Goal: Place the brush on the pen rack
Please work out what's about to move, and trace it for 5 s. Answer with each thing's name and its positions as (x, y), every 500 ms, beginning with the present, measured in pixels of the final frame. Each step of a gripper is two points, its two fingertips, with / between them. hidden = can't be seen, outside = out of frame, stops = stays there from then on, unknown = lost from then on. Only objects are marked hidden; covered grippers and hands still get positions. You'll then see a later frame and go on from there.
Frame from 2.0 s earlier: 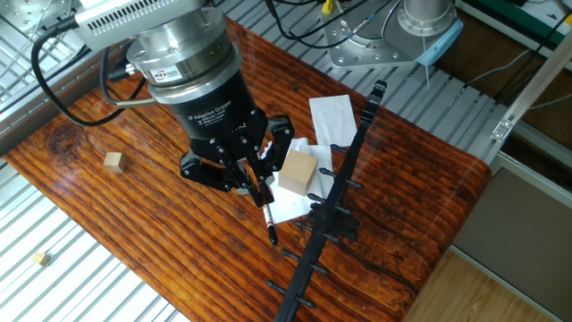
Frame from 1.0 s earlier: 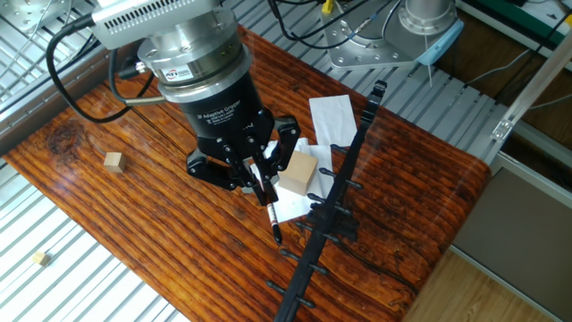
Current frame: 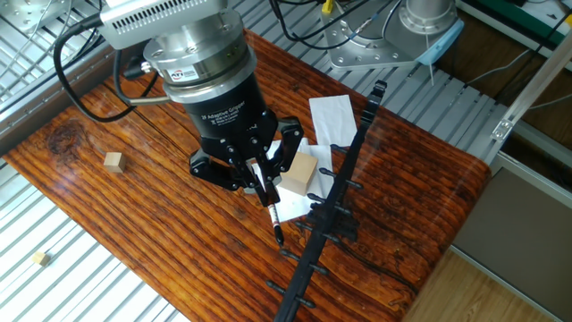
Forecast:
white marker pen with black cap: (275, 222) (274, 223) (274, 223) (275, 224) (278, 226) (277, 228) (274, 225) (270, 222) (259, 267) hidden hidden
gripper: (273, 190)/(272, 191) (272, 191)/(271, 192) (271, 191)/(270, 192) (273, 192)/(272, 192) (276, 194)/(275, 194) (274, 197)/(273, 197) (273, 196)/(263, 199) (269, 189)/(259, 193) (273, 181)/(248, 190) (272, 181)/(248, 190) (241, 189)/(240, 190)

